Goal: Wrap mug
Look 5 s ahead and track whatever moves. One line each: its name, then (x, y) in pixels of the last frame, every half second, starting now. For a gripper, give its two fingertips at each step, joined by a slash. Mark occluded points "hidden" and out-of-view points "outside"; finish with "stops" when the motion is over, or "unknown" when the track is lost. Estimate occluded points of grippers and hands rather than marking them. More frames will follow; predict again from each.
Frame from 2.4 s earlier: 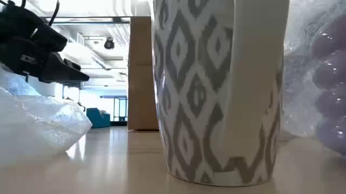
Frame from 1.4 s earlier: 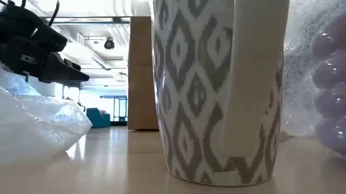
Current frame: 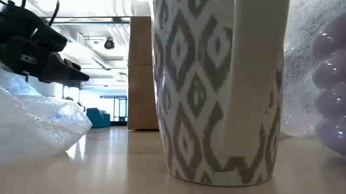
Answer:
bubble wrap sheet: (305, 61) (305, 61) (304, 62) (303, 62) (299, 67) (294, 79) (291, 90) (290, 101) (289, 114) (289, 124) (292, 125)
cardboard box: (181, 73) (181, 73) (181, 73) (181, 73) (181, 73) (182, 73) (182, 73) (183, 73) (185, 73) (189, 73) (189, 73)
left gripper: (89, 78)/(81, 68) (91, 57)/(80, 65) (92, 37)/(80, 62) (94, 16)/(79, 59) (109, 30)/(87, 64) (125, 43)/(97, 64) (133, 48)/(103, 64) (135, 49)/(105, 65) stops
right gripper: outside outside outside outside outside (265, 57)/(270, 59) (264, 63)/(270, 66) (263, 74)/(270, 77) (261, 84)/(275, 87) (273, 97)/(295, 94) (289, 121)/(305, 119)

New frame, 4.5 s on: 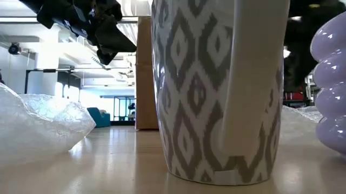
purple ribbed mug: (344, 85) (344, 85) (344, 85) (344, 85) (345, 62) (326, 76) (302, 99) (334, 80) (324, 101) stops
bubble wrap sheet: (289, 124) (292, 125) (294, 125) (295, 126) (297, 126) (299, 129) (300, 132) (311, 115) stops
right gripper: (273, 97)/(295, 94) (289, 121)/(305, 119) (269, 45)/(292, 33) (282, 36)/(311, 42) (315, 40)/(338, 38) (311, 61)/(328, 58) (297, 86)/(308, 86) (319, 57)/(335, 54) (308, 81)/(327, 81) (295, 37)/(315, 40) (309, 27)/(335, 34)

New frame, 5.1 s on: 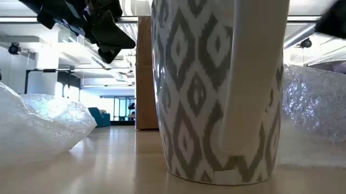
purple ribbed mug: (323, 101) (323, 101) (323, 100) (322, 100) (319, 100) (314, 99) stops
bubble wrap sheet: (311, 114) (312, 110) (314, 78) (313, 88) (312, 89) (309, 89) (309, 87) (310, 82) (311, 77) (311, 70) (311, 71)
left gripper: (136, 46)/(109, 64) (137, 43)/(110, 63) (138, 40)/(111, 61) (138, 42)/(111, 62) (146, 48)/(119, 66) (180, 46)/(152, 60) (197, 50)/(171, 63) (195, 56)/(172, 66) stops
right gripper: (316, 29)/(343, 38) (318, 53)/(308, 15) outside (317, 48)/(326, 46) (314, 68)/(326, 67) (305, 70)/(317, 68) (310, 69)/(321, 68) (321, 63)/(328, 62) (316, 38)/(323, 36) (305, 8)/(324, 8) (318, 12)/(332, 10)

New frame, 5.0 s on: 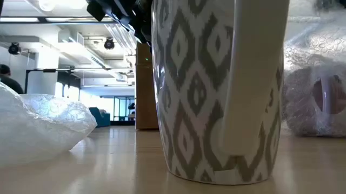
purple ribbed mug: (316, 100) (316, 100) (316, 100) (316, 100) (314, 99) (304, 97) (301, 96) (300, 96) (300, 96) (300, 97) (294, 97)
bubble wrap sheet: (311, 71) (309, 92) (311, 89) (310, 96) (308, 96) (302, 95) (300, 94) (300, 94) (302, 94) (304, 92) (305, 86)
left gripper: (195, 58)/(172, 68) (195, 58)/(172, 68) (195, 58)/(172, 68) (195, 58)/(172, 68) (197, 69)/(174, 77) (199, 72)/(175, 81) (207, 59)/(183, 69) (217, 44)/(192, 56) (221, 57)/(196, 67) (231, 70)/(207, 77) (235, 70)/(213, 75)
right gripper: (318, 12)/(332, 10) (314, 73)/(325, 73) (303, 70)/(312, 69) (321, 79)/(332, 78) (318, 83)/(331, 83) (303, 75)/(319, 75) (286, 54)/(305, 50) (282, 54)/(300, 50) (285, 72)/(301, 71) (284, 77)/(300, 77) (273, 72)/(289, 70)

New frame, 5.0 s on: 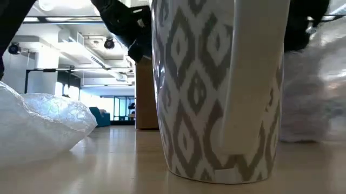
purple ribbed mug: (295, 97) (285, 98) (283, 98) stops
bubble wrap sheet: (305, 86) (302, 86) (302, 87) (302, 91) (302, 92) (302, 94) (302, 93) (302, 93) (302, 89) (302, 84) (303, 82)
left gripper: (235, 70)/(214, 75) (229, 46)/(207, 53) (233, 55)/(216, 61) (235, 59)/(219, 65) (235, 58)/(219, 63) (233, 50)/(216, 55) (235, 58)/(220, 63) stops
right gripper: (273, 73)/(289, 70) (262, 53)/(278, 50) (259, 53)/(276, 50) (255, 48)/(272, 45) (267, 61)/(284, 56) (281, 70)/(297, 67) (257, 44)/(274, 41) (304, 36)/(342, 43) (294, 35)/(324, 38) (283, 35)/(305, 34) (281, 31)/(301, 28)

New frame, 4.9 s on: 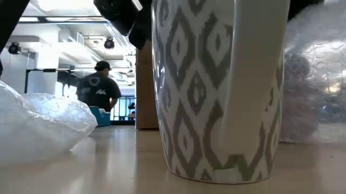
purple ribbed mug: (282, 98) (281, 98) (280, 98) (281, 97) (287, 97) (288, 98) (289, 98) (290, 98) (293, 98) (298, 98) (301, 98)
bubble wrap sheet: (303, 81) (302, 86) (302, 84) (298, 95) (300, 95) (302, 91) (302, 95) (302, 91) (303, 92) (306, 86) (307, 83)
left gripper: (234, 59)/(220, 65) (234, 59)/(220, 65) (235, 60)/(221, 66) (230, 51)/(215, 56) (233, 57)/(218, 63) (235, 59)/(221, 65) stops
right gripper: (273, 35)/(289, 30) (301, 21)/(331, 25) (265, 40)/(281, 35) (281, 67)/(297, 65) (281, 70)/(297, 67) (259, 43)/(276, 38) (281, 70)/(297, 67) (268, 52)/(284, 48) (273, 57)/(289, 53) (282, 55)/(298, 51) (280, 48)/(296, 43)

